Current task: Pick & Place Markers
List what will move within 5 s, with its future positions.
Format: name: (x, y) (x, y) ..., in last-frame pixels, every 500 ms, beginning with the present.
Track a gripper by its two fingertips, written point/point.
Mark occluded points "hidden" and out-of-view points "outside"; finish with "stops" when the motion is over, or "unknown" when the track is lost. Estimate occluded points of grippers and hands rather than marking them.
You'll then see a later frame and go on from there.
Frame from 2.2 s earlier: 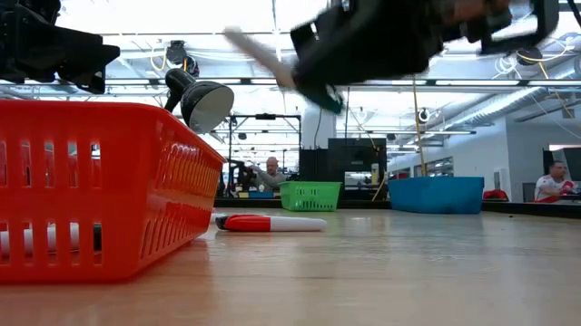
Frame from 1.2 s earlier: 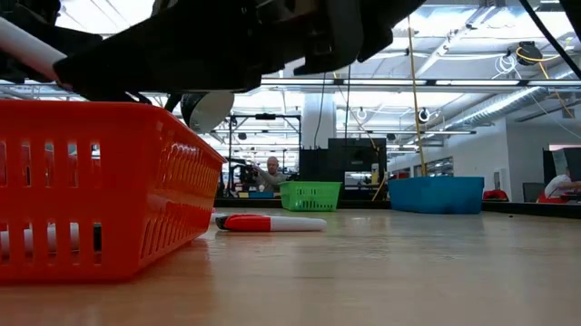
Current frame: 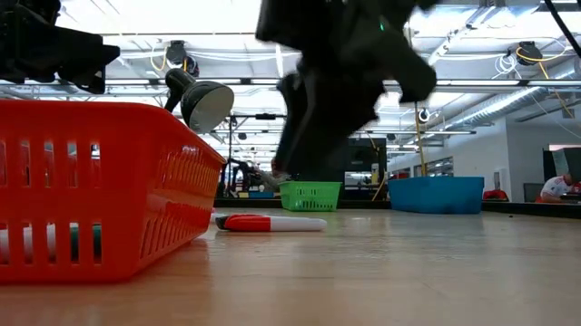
red-capped marker: (275, 224) (275, 224) (273, 223) (264, 223) (262, 224) (270, 223) (281, 222) (317, 222) (277, 62) (167, 27) (69, 62)
robot's right gripper: (297, 150)/(290, 150) (290, 199)/(286, 197) (295, 205)/(290, 202) (289, 197)/(283, 191) (286, 200)/(279, 195) (326, 238)/(317, 233) (345, 254)/(343, 253) (323, 213)/(322, 213) (294, 65)/(291, 68) outside (126, 76)/(125, 81)

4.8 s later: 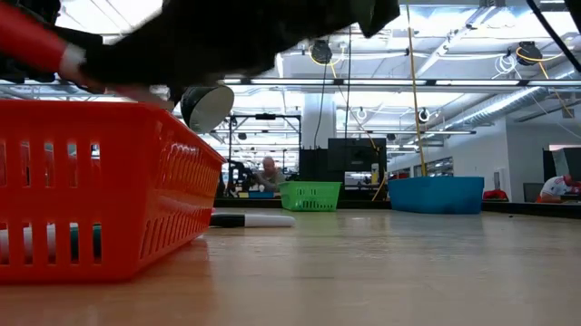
black-capped marker: (251, 221) (251, 221) (251, 221) (251, 221) (251, 221) (251, 221) (251, 221) (251, 221) (258, 209) (276, 141) (224, 52)
robot's right gripper: (129, 42)/(129, 45) (129, 53)/(127, 64) (230, 102)/(227, 102) (268, 173)/(267, 171) (274, 199)/(273, 196) (266, 191)/(265, 189) (261, 186)/(260, 184) (281, 243)/(278, 238) (304, 258)/(303, 257) (288, 138)/(287, 139) (216, 37)/(215, 40)

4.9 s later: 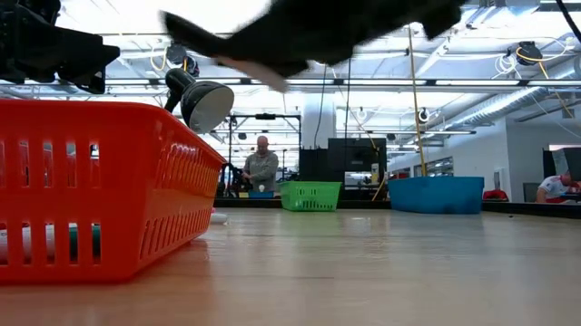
green-capped marker: (53, 241) (53, 241) (53, 241) (54, 242) (54, 242) (54, 242) (54, 242) (50, 241) (33, 240) (39, 239) (65, 235)
green-capped marker: (191, 218) (191, 218) (191, 218) (191, 218) (191, 218) (191, 218) (191, 218) (191, 218) hidden hidden (166, 160)
robot's left gripper: (119, 51)/(102, 42) (119, 52)/(102, 42) (119, 51)/(102, 42) (119, 51)/(102, 42) (118, 17)/(101, 2) (115, 11)/outside (155, 100)/(148, 89) (206, 184)/(203, 186) (194, 235)/(187, 239) (186, 237)/(185, 238) (201, 150)/(199, 150)
robot's right gripper: (242, 37)/(240, 41) (143, 72)/(142, 75) (145, 71)/(143, 81) (238, 40)/(228, 55) (378, 10)/(368, 23) outside/(432, 11) (435, 10)/(426, 20) (429, 25)/(422, 34) stops

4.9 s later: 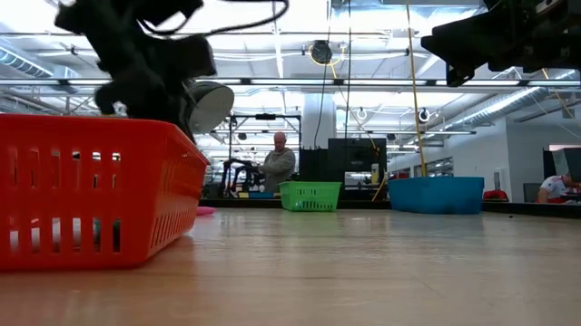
green-capped marker: (174, 179) (135, 84) hidden hidden hidden hidden hidden hidden hidden hidden hidden
pink marker: (186, 211) (186, 211) (186, 211) (186, 211) (186, 211) (186, 211) (183, 185) (180, 158) (155, 156) (98, 192) (41, 227)
robot's left gripper: (201, 169)/(200, 169) (173, 76)/(169, 73) (160, 81)/(151, 72) (184, 100)/(163, 79) (184, 162)/(188, 164) (185, 205)/(188, 208) (179, 226)/(182, 227) (176, 218)/(176, 219) (170, 94)/(166, 90) (133, 88)/(111, 72) (151, 83)/(121, 59)

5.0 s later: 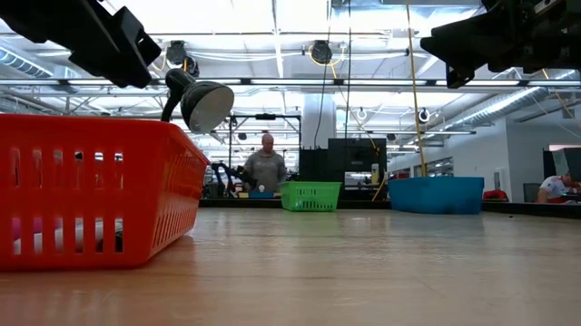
robot's left gripper: (151, 83)/(121, 59) (163, 65)/(133, 43) (139, 16)/(111, 2) (116, 51)/(93, 38) (115, 60)/(93, 50) (115, 65)/(92, 54) (117, 64)/(95, 53) (120, 70)/(100, 60) stops
robot's right gripper: (428, 29)/(421, 39) (428, 29)/(421, 39) (428, 32)/(421, 38) (440, 28)/(433, 35) (457, 45)/(449, 52) (465, 83)/(459, 88) (464, 85)/(456, 91) (452, 98)/(448, 102) (458, 101)/(452, 106) stops

